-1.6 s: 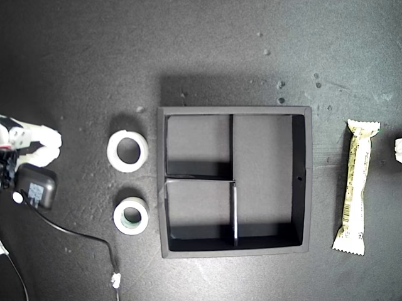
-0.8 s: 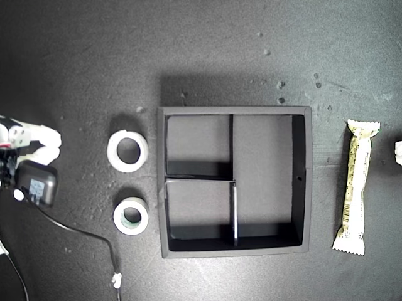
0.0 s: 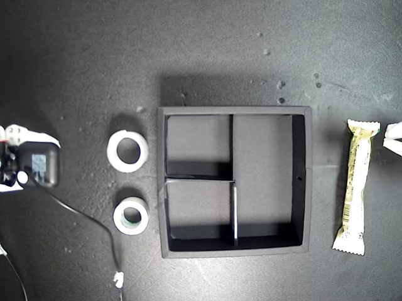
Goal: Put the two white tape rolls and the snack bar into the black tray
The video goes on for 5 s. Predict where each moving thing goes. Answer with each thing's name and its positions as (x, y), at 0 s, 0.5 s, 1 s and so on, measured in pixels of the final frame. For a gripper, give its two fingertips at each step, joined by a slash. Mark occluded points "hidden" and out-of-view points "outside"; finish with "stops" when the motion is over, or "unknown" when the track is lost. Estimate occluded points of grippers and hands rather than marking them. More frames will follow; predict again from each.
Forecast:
wide white tape roll: (128, 151) (128, 151) (128, 151) (128, 151) (128, 151) (119, 141) (121, 145) (128, 154) (134, 164) (138, 174) (140, 176)
left gripper: (59, 144)/(57, 152) (81, 136)/(76, 161) (104, 128)/(95, 169) (115, 138)/(101, 170) (127, 148)/(107, 170) (121, 141)/(110, 158) (124, 146)/(119, 163) (130, 156)/(126, 174) (136, 165)/(131, 185) (140, 174)/(135, 193) (143, 176)/(137, 195)
right gripper: (386, 133)/(384, 143) (388, 134)/(385, 145) (391, 134)/(387, 146) outside outside outside (369, 179)/(381, 204) (362, 179)/(377, 202) (353, 179)/(373, 200) (344, 180)/(368, 200) (342, 183)/(366, 199)

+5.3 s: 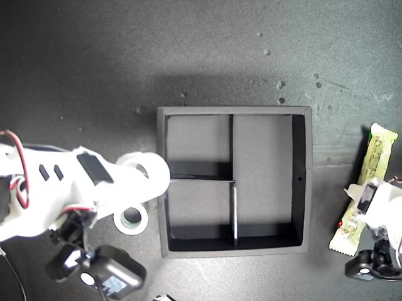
wide white tape roll: (142, 177) (163, 161) (185, 145) (186, 140) (212, 146) stops
small white tape roll: (131, 216) (131, 216) (131, 216) (131, 216) (131, 216) (131, 216) (131, 216) (131, 216) (131, 214) (131, 213) (122, 212)
yellow wrapped snack bar: (365, 189) (325, 211) (285, 233) (285, 239) (285, 240) (254, 188) stops
left gripper: (146, 179)/(139, 196) (167, 163)/(158, 179) (188, 148)/(178, 161) (187, 142)/(175, 155) (203, 134)/(184, 156) (183, 126)/(162, 164) (124, 156)/(106, 191) (128, 215)/(108, 235) (133, 215)/(117, 229) (137, 215)/(126, 223) (125, 215)/(114, 223)
right gripper: (345, 191)/(362, 199) (302, 215)/(319, 220) (259, 240)/(277, 241) (259, 245)/(277, 247) (255, 245)/(276, 248) (262, 230)/(289, 243) (347, 189)/(356, 194) outside outside (401, 172)/(401, 178) (398, 179)/(401, 190)

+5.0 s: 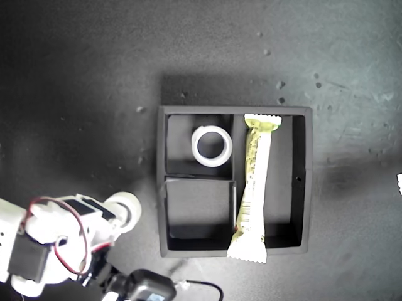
small white tape roll: (122, 212) (188, 230) (195, 217) hidden (188, 221) stops
left gripper: (125, 215)/(114, 223) (191, 233)/(182, 243) (200, 217)/(188, 230) (210, 196)/(188, 228) (138, 161)/(124, 187) (73, 139)/(70, 152) (64, 134)/(63, 146) (64, 132)/(63, 144) (61, 131)/(60, 143) stops
right gripper: (398, 179)/(401, 190) (393, 180)/(396, 193) (392, 184)/(396, 197) (392, 184)/(396, 197) (397, 172)/(399, 184) (391, 151)/(392, 163) (391, 137)/(391, 150) (395, 134)/(395, 146) stops

